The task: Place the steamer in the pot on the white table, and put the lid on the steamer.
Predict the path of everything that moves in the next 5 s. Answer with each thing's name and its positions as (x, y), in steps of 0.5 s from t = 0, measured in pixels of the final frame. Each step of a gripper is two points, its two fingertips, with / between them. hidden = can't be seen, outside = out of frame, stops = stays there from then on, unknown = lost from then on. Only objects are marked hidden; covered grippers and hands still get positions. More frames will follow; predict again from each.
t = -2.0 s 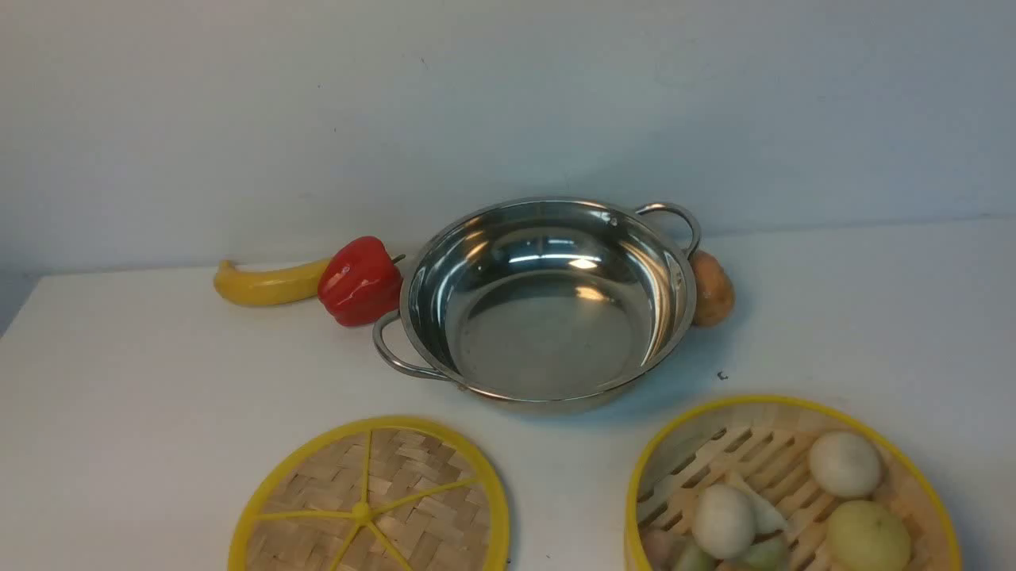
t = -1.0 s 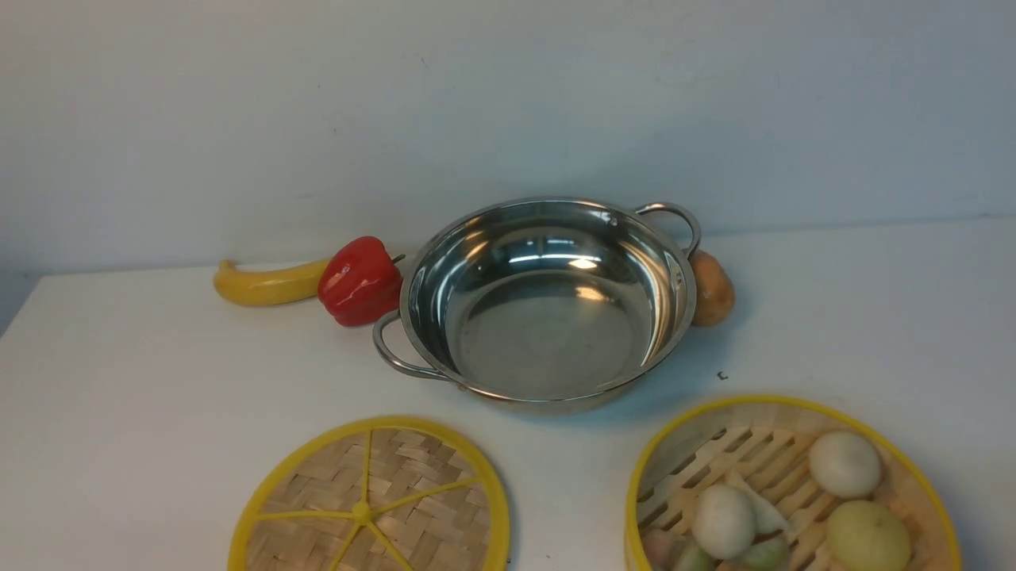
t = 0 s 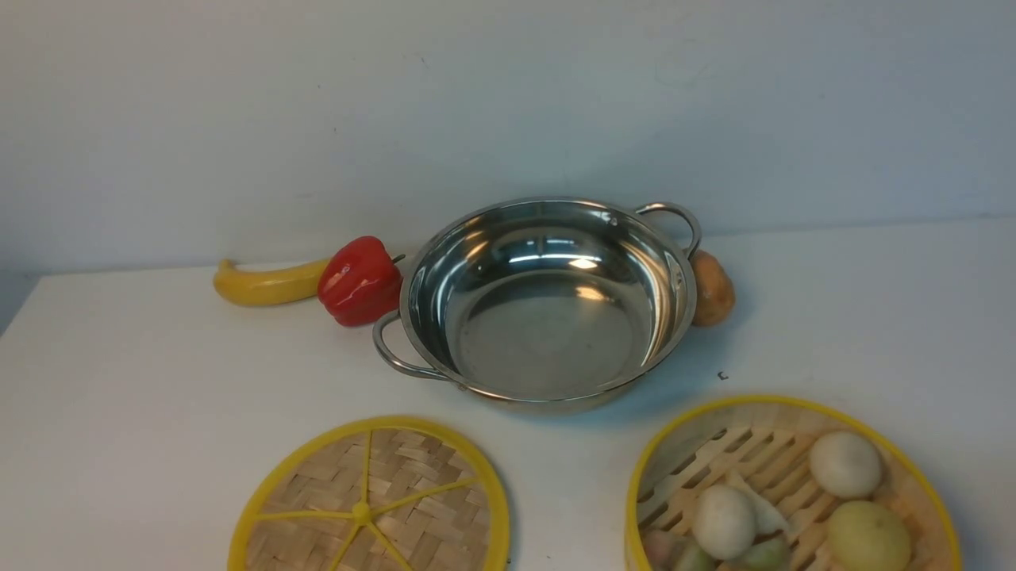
yellow-rimmed bamboo steamer with food: (792, 528) (792, 528) (792, 528) (792, 528) (792, 528) (792, 528) (795, 529) (837, 511) (827, 404) (677, 256) (580, 224)
robot's right gripper: outside outside (993, 452)/outside outside (949, 489)/(1001, 478) (907, 511)/(953, 502) (909, 521)/(940, 515) (941, 484)/(949, 482) (972, 340)/(979, 337) (750, 200)/(756, 197) (663, 178)/(669, 176)

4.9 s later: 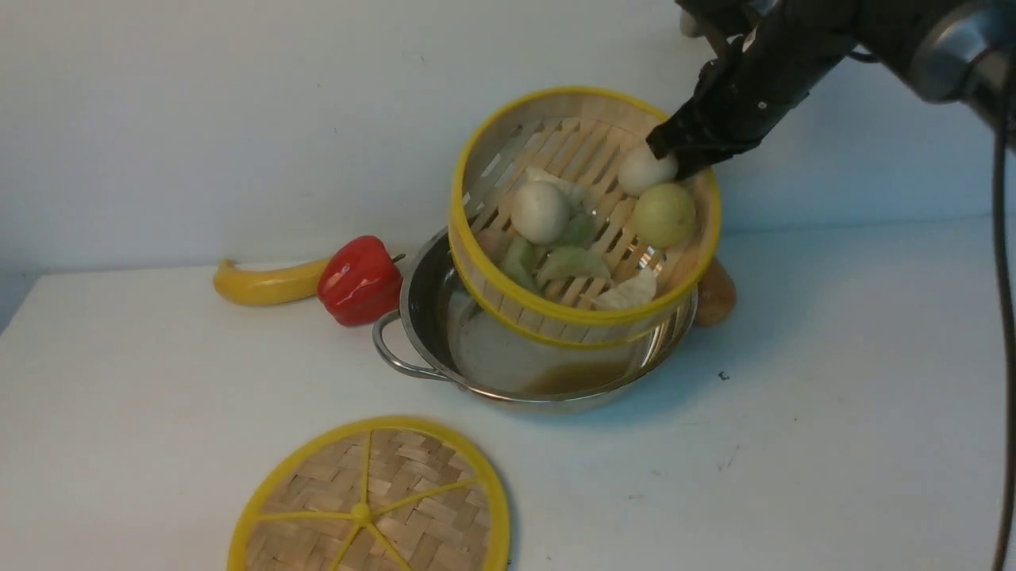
yellow-rimmed bamboo steamer with food: (584, 217) (570, 241) (556, 265) (559, 290) (551, 300) stops
robot's right gripper: (674, 173)/(679, 171) (646, 218)/(651, 216) (635, 223)/(639, 221) (633, 238)/(646, 232) (609, 220)/(641, 204) outside outside outside outside outside outside

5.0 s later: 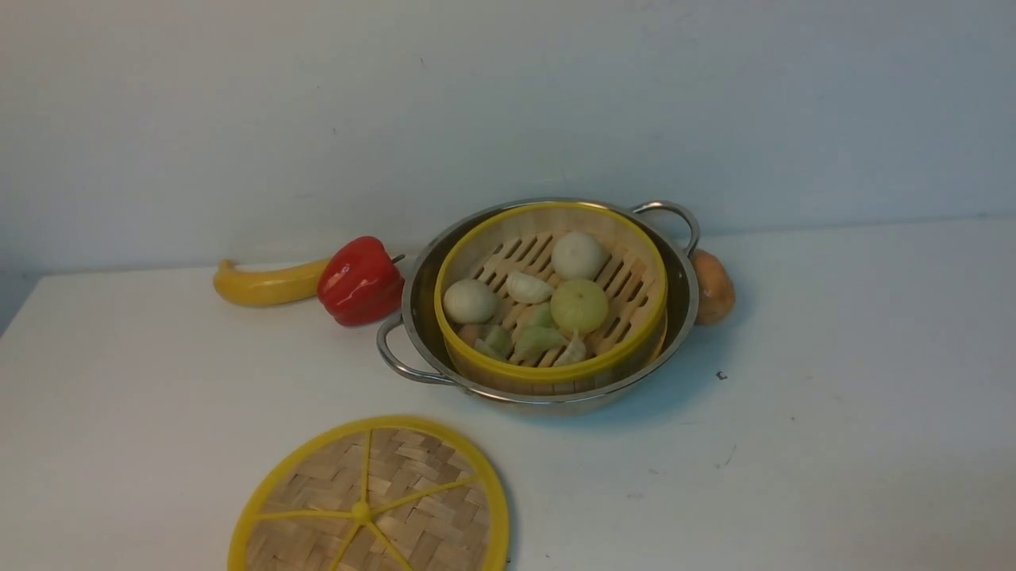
robot's left gripper: outside outside outside outside outside/(16, 523) (49, 486)/(88, 476) (271, 467)/(300, 466) (331, 490)/(370, 498) (344, 499)/(380, 509) (365, 504)/(399, 513) (380, 509)/(391, 512)

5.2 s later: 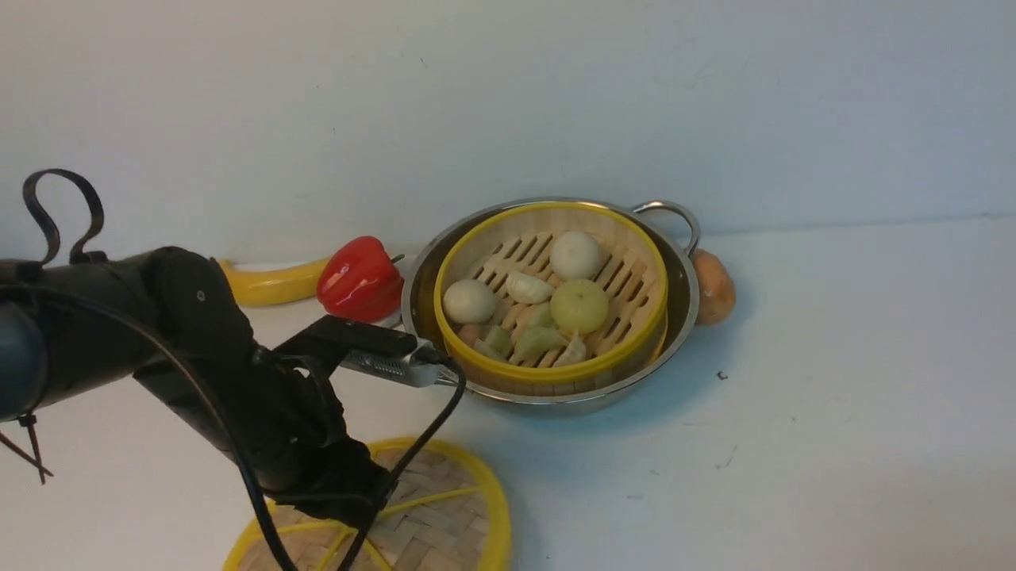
yellow-rimmed woven lid: (364, 549) (265, 523) (308, 394) (437, 285) (520, 258) (543, 278) (551, 284) stops
robot's left gripper: (370, 510)/(382, 514) (270, 497)/(285, 503) (282, 326)/(297, 330) (450, 215)/(462, 220) (542, 219)/(552, 225) (550, 247)/(560, 253) (572, 243)/(582, 249) (569, 239)/(580, 247) (536, 221)/(595, 260) (472, 62)/(515, 71) (461, 17)/(464, 17)

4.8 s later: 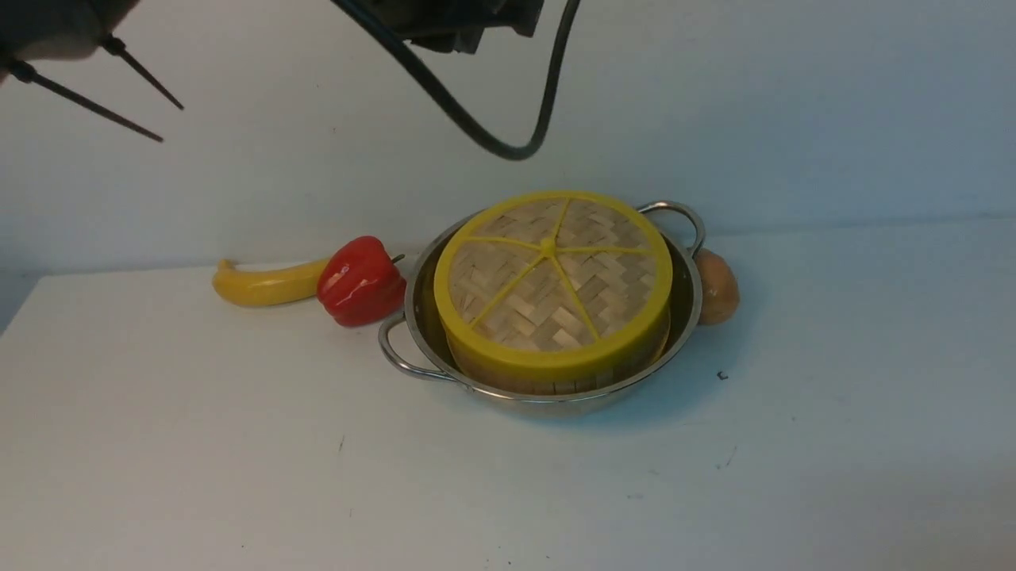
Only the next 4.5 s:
robot's left gripper: (470, 30)/(480, 31) outside outside outside outside outside stops

